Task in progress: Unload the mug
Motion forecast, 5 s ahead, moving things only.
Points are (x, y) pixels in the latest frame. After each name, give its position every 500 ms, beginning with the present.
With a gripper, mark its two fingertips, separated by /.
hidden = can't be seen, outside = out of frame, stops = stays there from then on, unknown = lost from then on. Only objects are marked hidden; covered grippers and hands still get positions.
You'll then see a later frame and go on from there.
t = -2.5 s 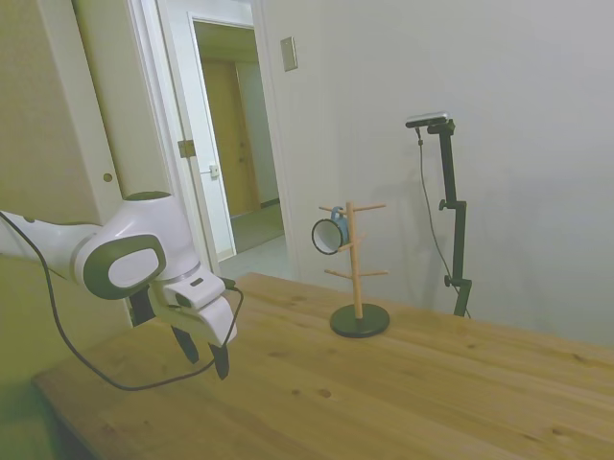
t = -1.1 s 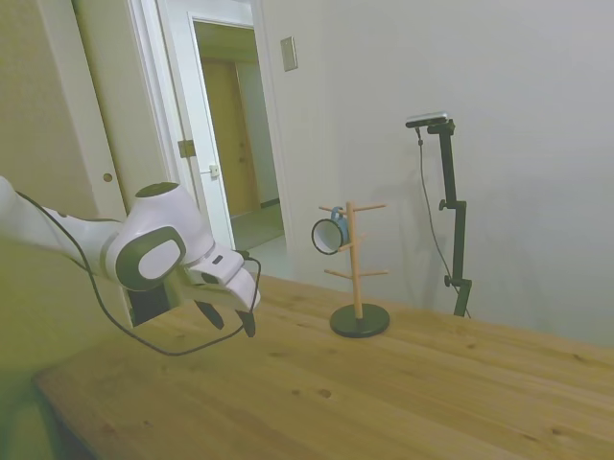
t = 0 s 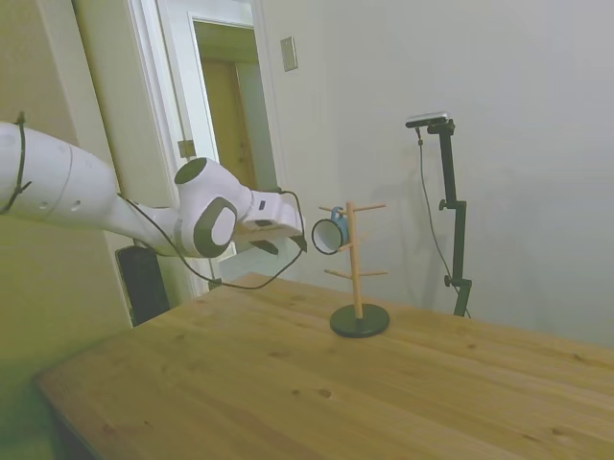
blue enamel mug: (331, 233) (331, 233) (331, 233) (331, 233) (331, 232) (329, 231) (327, 228) (326, 226) (319, 229) (307, 233) (298, 228)
gripper: (305, 250)/(278, 252) (303, 246)/(276, 247) (311, 239)/(284, 239) (324, 235)/(298, 235) (333, 235)/(306, 234) (332, 232)/(309, 231) (325, 232)/(314, 232) (319, 230)/(318, 230) (309, 234)/(309, 234) (295, 238)/(295, 238) (288, 229)/(288, 229)

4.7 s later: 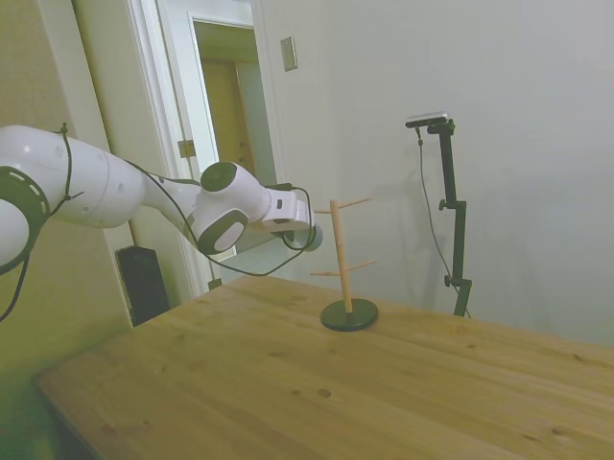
blue enamel mug: (303, 234) (296, 231) (288, 240) (282, 262) (281, 305) (273, 334) (286, 343) (298, 352) (302, 353) stops
gripper: (293, 239)/(293, 239) (287, 232)/(287, 232) (277, 245)/(277, 245) (269, 251)/(269, 251) (267, 306)/(267, 306) (257, 338)/(257, 338) (276, 352)/(276, 352) (284, 355)/(284, 355) (291, 354)/(291, 354) (291, 354)/(290, 354) (300, 337)/(285, 337)

